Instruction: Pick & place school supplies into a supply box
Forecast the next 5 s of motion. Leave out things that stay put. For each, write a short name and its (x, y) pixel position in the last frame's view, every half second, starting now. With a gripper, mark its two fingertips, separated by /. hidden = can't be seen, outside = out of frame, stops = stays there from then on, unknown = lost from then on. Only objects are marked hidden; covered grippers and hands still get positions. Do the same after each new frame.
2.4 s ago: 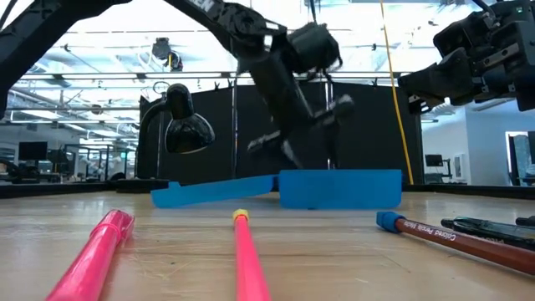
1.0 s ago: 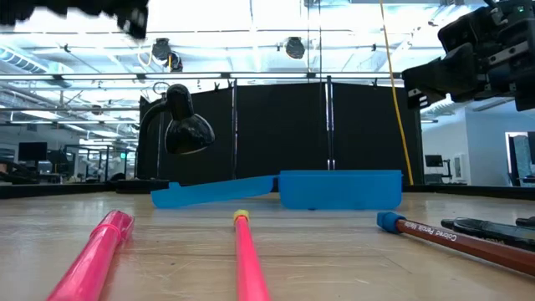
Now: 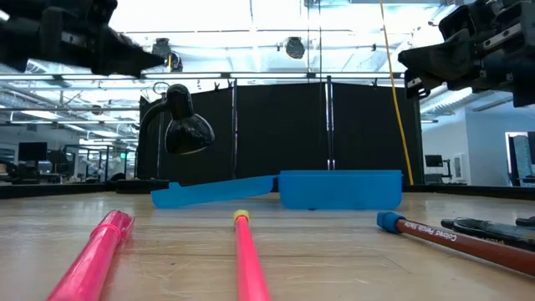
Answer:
robot's left gripper: (165, 57)/(165, 57) (133, 32)/(133, 32) (145, 76)/(144, 75) (150, 109)/(150, 109) (150, 120)/(150, 119) (150, 120)/(150, 119) (150, 121)/(150, 120) (149, 122)/(150, 121) (148, 125)/(149, 124) stops
robot's right gripper: (400, 67)/(400, 67) (401, 53)/(401, 53) (381, 49)/(381, 49) outside outside outside outside outside outside outside outside

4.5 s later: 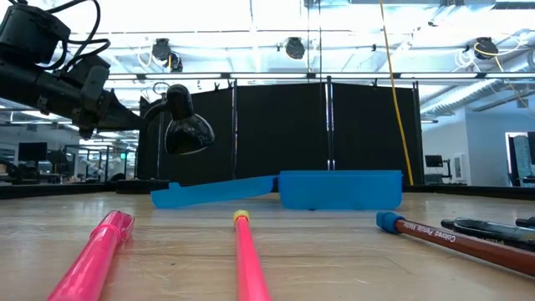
small dark stationery item: hidden hidden hidden (427, 62) (368, 94) (328, 129) (310, 161) hidden hidden hidden hidden
robot's left gripper: (148, 125)/(149, 124) (148, 127)/(149, 126) (144, 136)/(145, 135) (144, 135)/(145, 134) (142, 141)/(143, 140) (142, 141)/(142, 140) (141, 143)/(142, 142) (141, 143)/(142, 142) (142, 141)/(142, 141) (142, 141)/(142, 141) (145, 134)/(146, 134)
robot's right gripper: outside outside outside (459, 80)/(453, 79) (359, 98)/(355, 97) (316, 145)/(313, 144) (300, 168)/(297, 167) (301, 192)/(298, 191) (309, 194)/(294, 189) (299, 103)/(289, 97) outside/(382, 0)

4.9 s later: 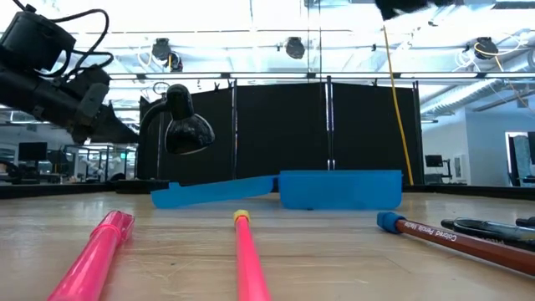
robot's left gripper: (143, 140)/(144, 140) (146, 135)/(147, 134) (166, 69)/(167, 67) (197, 36)/(199, 32) (277, 56)/(286, 49) (116, 122)/(131, 119) (215, 124)/(220, 123) outside (172, 25)/(168, 25) (182, 81)/(161, 81) (152, 191)/(66, 212)
robot's right gripper: (370, 1)/(370, 1) (406, 45)/(406, 46) (413, 60)/(413, 60) (405, 88)/(405, 88) (415, 98)/(415, 98) (421, 79)/(421, 79) (421, 83)/(421, 83) (429, 52)/(429, 52) (444, 15)/(444, 15) (423, 30)/(423, 30) (420, 37)/(420, 37)

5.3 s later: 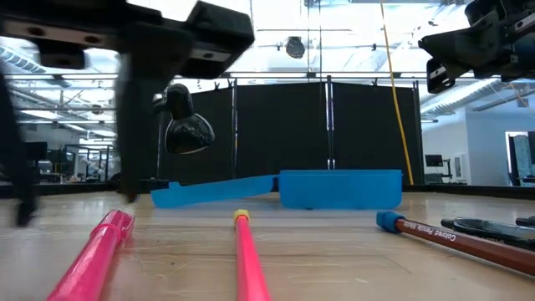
pink highlighter: (90, 263) (104, 263) (145, 263) (117, 223) (75, 162) (188, 129) (285, 120) (307, 144) hidden hidden hidden
robot's left gripper: (153, 196)/(72, 213) (186, 205)/(95, 227) outside outside (79, 165)/(69, 166) (190, 138)/(186, 138) (294, 114)/(291, 115) (315, 149)/(311, 151) (308, 183)/(305, 185) (318, 180)/(309, 184) (307, 145)/(295, 150)
robot's right gripper: (419, 39)/(419, 39) (419, 43)/(419, 43) (419, 52)/(419, 52) (419, 53)/(419, 53) (419, 54)/(419, 54) (409, 53)/(409, 53) (408, 55)/(408, 55) (408, 63)/(408, 63) stops

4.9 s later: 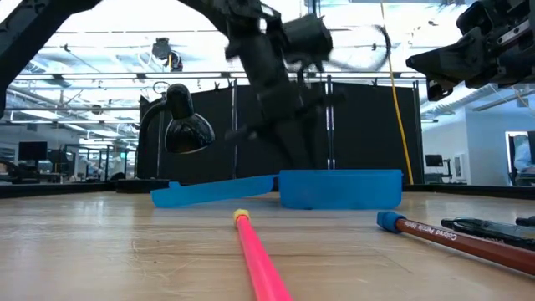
robot's left gripper: (317, 166)/(303, 172) (224, 50)/(223, 50) (177, 30)/(176, 29) (154, 40)/(154, 40) (144, 34)/(143, 33) (146, 32)/(143, 30) (145, 31)/(144, 31) (145, 27)/(143, 26) stops
robot's right gripper: (407, 66)/(407, 66) (407, 61)/(407, 61) (407, 63)/(407, 63) (407, 61)/(407, 61) (379, 47)/(379, 47) outside outside outside outside outside outside

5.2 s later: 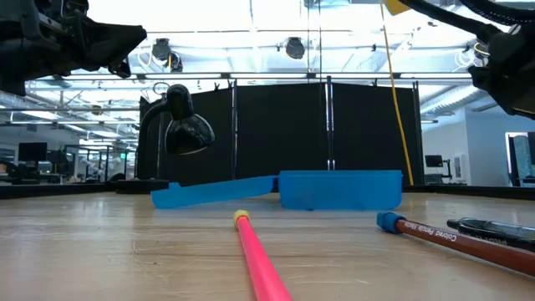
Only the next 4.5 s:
black pen: hidden (495, 125) (378, 73) (342, 128) hidden hidden hidden hidden hidden hidden
robot's left gripper: (145, 28)/(142, 26) (146, 38)/(143, 36) (151, 48)/(149, 46) (152, 51)/(150, 49) (152, 52)/(150, 50) (152, 53)/(150, 52) (152, 55)/(150, 53) (150, 39)/(148, 37) (154, 41)/(153, 39) (160, 79)/(160, 78)
robot's right gripper: outside outside (369, 78)/(372, 80) (318, 134)/(320, 135) (309, 185)/(312, 185) (310, 198)/(316, 200) (312, 159)/(326, 163) (358, 41)/(360, 44) (383, 38)/(382, 38) (406, 15)/(406, 15)

